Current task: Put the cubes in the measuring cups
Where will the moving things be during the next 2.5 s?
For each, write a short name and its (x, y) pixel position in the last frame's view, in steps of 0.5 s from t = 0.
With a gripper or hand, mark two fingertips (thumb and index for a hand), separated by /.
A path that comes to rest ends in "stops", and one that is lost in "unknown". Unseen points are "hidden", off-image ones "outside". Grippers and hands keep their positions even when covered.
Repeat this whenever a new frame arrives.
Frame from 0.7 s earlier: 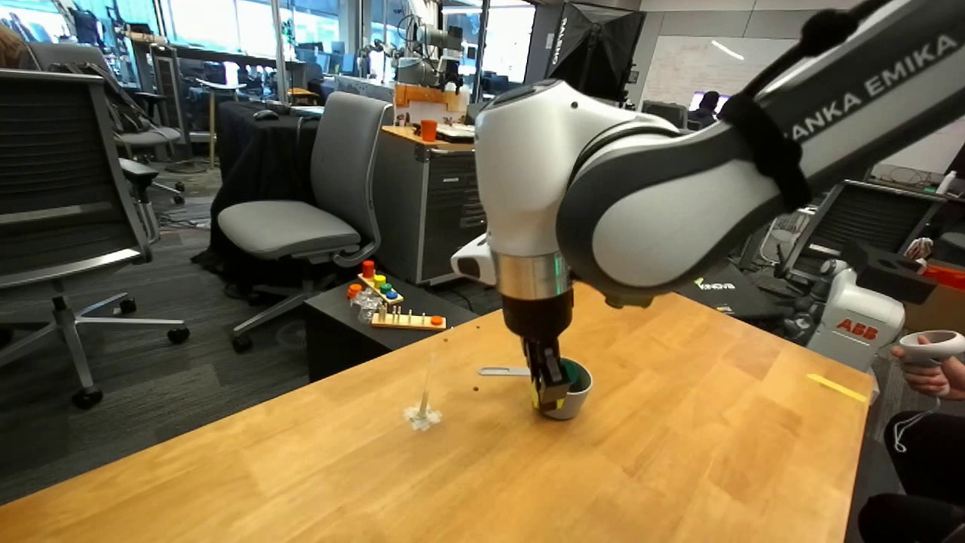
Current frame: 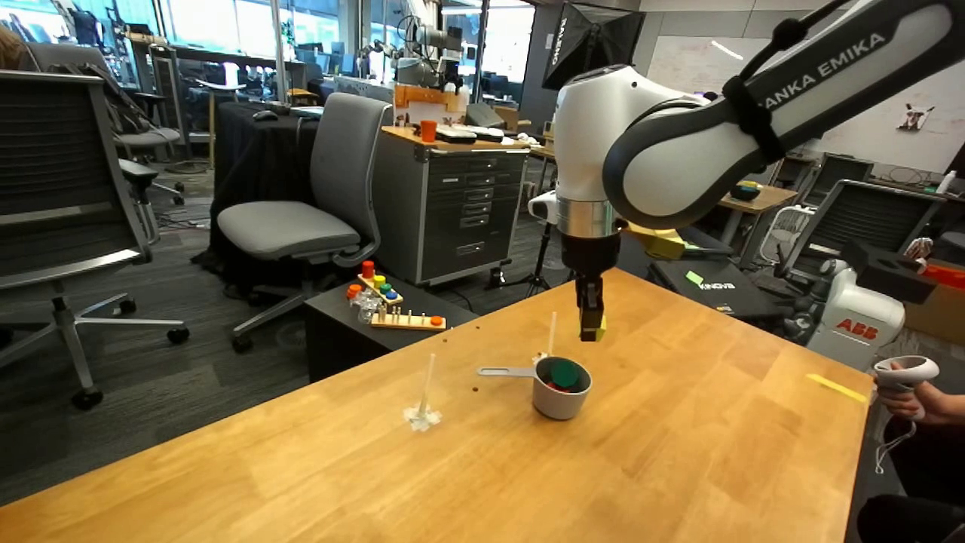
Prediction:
yellow cube: (594, 326) (587, 344) (579, 355) (572, 368) (567, 379) (566, 375)
human hand: (897, 367)/(878, 389) (890, 370)/(873, 396) (886, 373)/(871, 403) (883, 376)/(871, 407) (889, 368)/(875, 394) (914, 323)/(891, 337)
gripper: (587, 325)/(589, 338) (581, 342)/(582, 356) (573, 354)/(574, 369) (568, 362)/(568, 377) (571, 362)/(572, 390) (571, 350)/(571, 393)

